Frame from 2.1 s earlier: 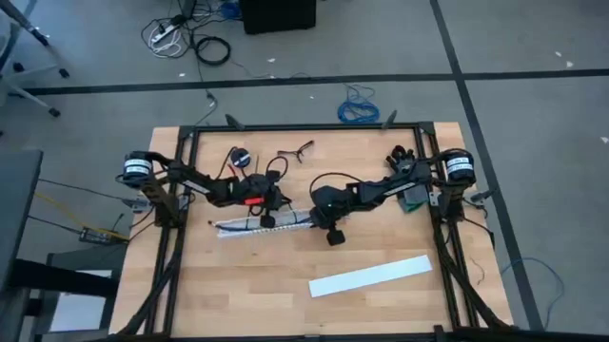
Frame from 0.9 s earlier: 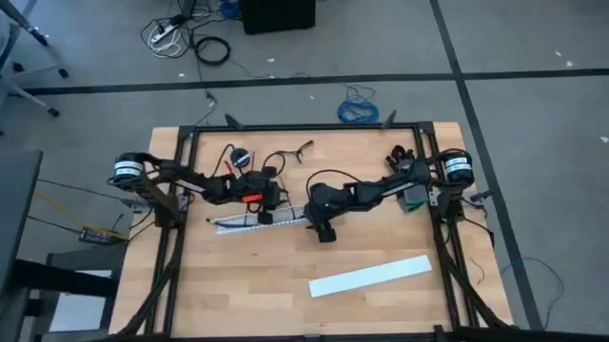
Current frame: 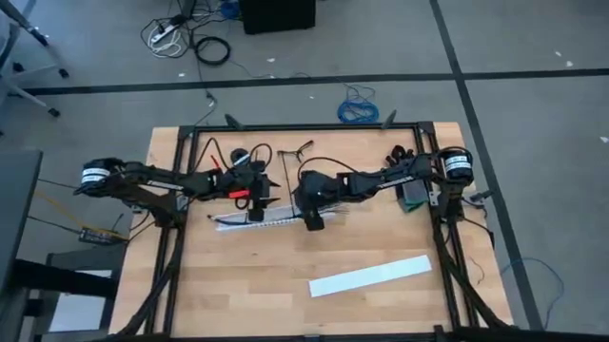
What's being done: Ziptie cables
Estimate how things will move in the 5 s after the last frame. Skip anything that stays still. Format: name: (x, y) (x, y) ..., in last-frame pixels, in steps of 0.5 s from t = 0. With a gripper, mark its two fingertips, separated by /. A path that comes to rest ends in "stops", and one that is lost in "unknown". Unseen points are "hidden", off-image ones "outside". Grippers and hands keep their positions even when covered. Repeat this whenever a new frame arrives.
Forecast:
left gripper: (281, 186)/(281, 199) (281, 185)/(281, 199) (281, 185)/(281, 198) (281, 185)/(281, 198) (282, 185)/(282, 198) (282, 185)/(282, 198) (283, 189)/(282, 201) (285, 197)/(284, 209) stops
right gripper: (294, 204)/(296, 217) (292, 210)/(293, 225) (291, 209)/(292, 220) (291, 210)/(292, 219) (290, 210)/(291, 219) (290, 209)/(291, 220) (297, 215)/(298, 229) (314, 232)/(316, 247) (333, 260)/(337, 276) (343, 274)/(349, 291) (348, 273)/(353, 293)

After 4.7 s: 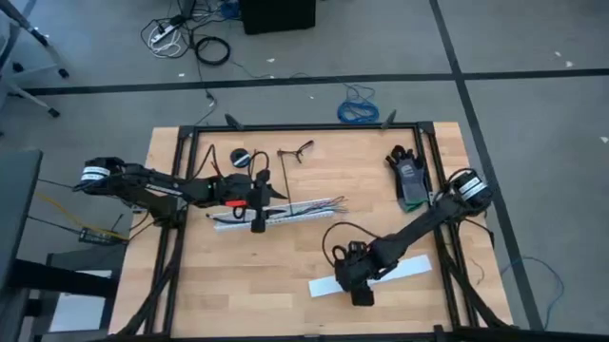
white duct cover: (370, 276) (370, 276) (368, 272) (364, 268) (362, 266) stops
right gripper: (344, 274)/(350, 293) (350, 272)/(355, 293) (350, 268)/(355, 289) (348, 264)/(353, 284) (347, 261)/(351, 280) (345, 259)/(349, 279) (344, 258)/(347, 277) stops

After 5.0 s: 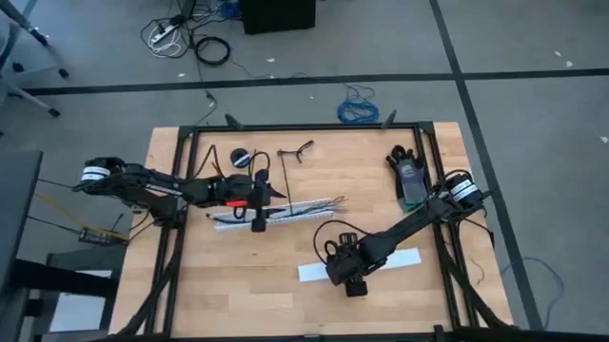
white duct cover: (360, 265) (360, 265) (360, 265) (359, 265) (357, 266) (354, 261) (349, 238) (345, 218) stops
right gripper: (341, 259)/(344, 276) (341, 259)/(344, 276) (341, 259)/(344, 276) (341, 259)/(344, 276) (339, 260)/(342, 276) (335, 256)/(338, 272) (329, 236)/(334, 251) (324, 219)/(331, 233) stops

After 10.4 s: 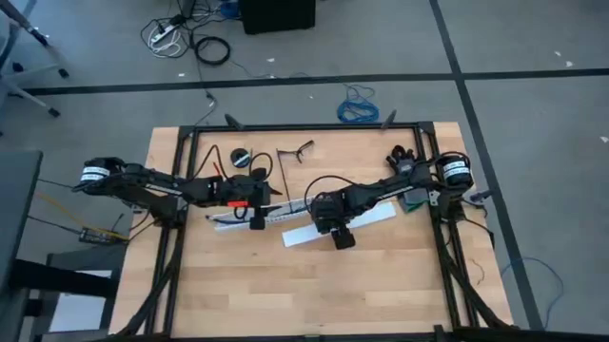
right gripper: (321, 222)/(325, 237) (321, 221)/(325, 239) (317, 219)/(322, 238) (307, 221)/(312, 240) (301, 221)/(305, 240) (297, 221)/(299, 239) (298, 221)/(300, 239) (302, 222)/(305, 240) (304, 224)/(307, 241) stops

